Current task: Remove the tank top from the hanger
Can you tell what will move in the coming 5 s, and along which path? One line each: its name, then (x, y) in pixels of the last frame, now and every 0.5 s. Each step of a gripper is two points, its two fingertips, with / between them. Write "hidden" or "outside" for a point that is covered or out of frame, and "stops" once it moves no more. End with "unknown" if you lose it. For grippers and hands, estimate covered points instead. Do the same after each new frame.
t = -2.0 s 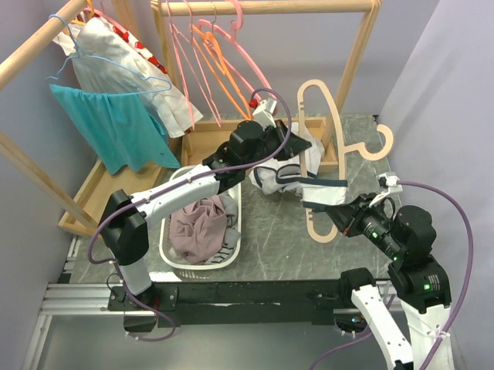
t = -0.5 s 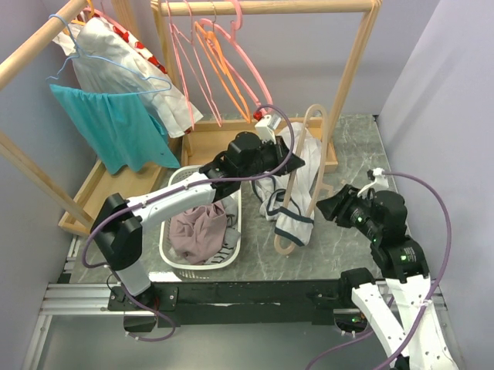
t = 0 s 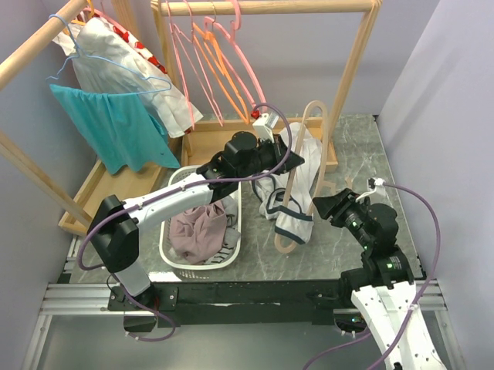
white tank top with navy trim: (290, 182) (290, 185) (289, 199) stops
beige hanger: (308, 178) (314, 174) (339, 167) (342, 162) (338, 157) (340, 154) (328, 136) (326, 129) (337, 124) (353, 116) (338, 102)
robot's left gripper: (303, 159)/(304, 159) (304, 157)/(304, 157) (281, 168)/(301, 174) (294, 179)/(313, 194) (304, 187)/(322, 200) (320, 193)/(320, 193) (318, 176)/(318, 177) (318, 172)/(318, 172) (315, 175)/(318, 177) (298, 175)/(314, 186) (271, 174)/(291, 192)
robot's right gripper: (313, 197)/(323, 201) (310, 191)/(311, 191) (338, 187)/(342, 189) (344, 180)/(348, 182) (338, 176)/(342, 178) (333, 177)/(343, 180) (321, 193)/(334, 194) (312, 196)/(316, 196) (321, 195)/(321, 195) (339, 180)/(339, 180) (337, 156)/(337, 157)

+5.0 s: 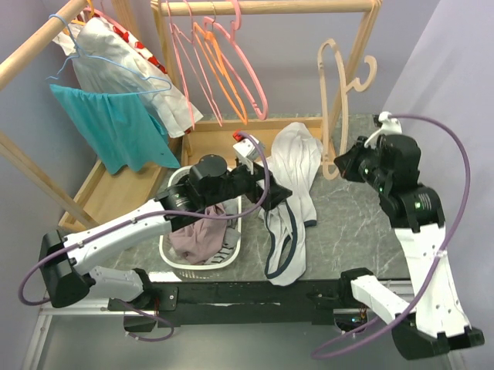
beige hanger: (339, 103) (316, 80) (309, 68) (304, 60) (302, 57) (299, 57) (299, 57) (300, 60) stops
robot's left gripper: (272, 174)/(292, 191) (265, 181)/(284, 200) (264, 182)/(282, 202) (262, 182)/(281, 203) (262, 182)/(281, 203) (262, 182)/(281, 203) (262, 183)/(281, 203) (261, 183)/(280, 203) (247, 180)/(268, 199) (236, 182)/(260, 197) (226, 183)/(251, 196)
robot's right gripper: (337, 158)/(337, 158) (324, 133)/(325, 133) (315, 110)/(315, 110) (311, 98)/(311, 98) (306, 97)/(306, 97) (301, 99)/(302, 99) (295, 104)/(310, 104) (315, 129)/(339, 130) (298, 195)/(320, 197) (280, 188)/(304, 192) (276, 194)/(299, 196)

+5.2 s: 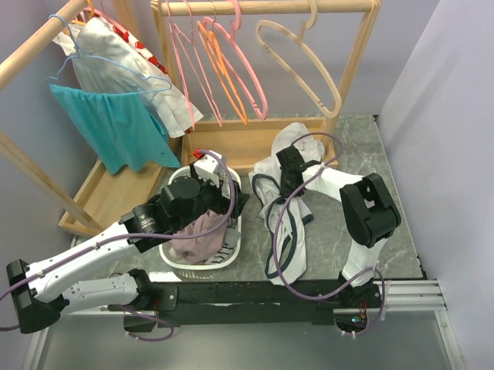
white tank top with navy trim: (288, 200) (285, 210) (289, 209) (235, 197) (226, 205) (217, 215) (213, 220) (217, 222) (222, 222) (223, 220) (226, 219)
white laundry basket: (201, 217) (201, 217) (201, 217) (201, 217) (201, 217) (201, 217) (201, 217) (206, 219) (213, 220) stops
robot's left gripper: (223, 181)/(249, 193) (215, 179)/(242, 188) (193, 174)/(221, 176) (167, 177)/(195, 173) (148, 186)/(174, 176) (140, 186)/(166, 175) (144, 184)/(171, 174) (157, 181)/(184, 174) (156, 180)/(183, 172) (163, 178)/(191, 171) (163, 179)/(191, 171)
robot's right gripper: (284, 195)/(289, 196) (285, 198)/(285, 198) (280, 180)/(281, 180) (229, 167)/(229, 167) (202, 163)/(202, 163) (194, 201)/(194, 201) (200, 226)/(201, 226) (192, 234)/(204, 228) (211, 223)/(229, 214) (212, 223)/(230, 213) (208, 227)/(224, 223)

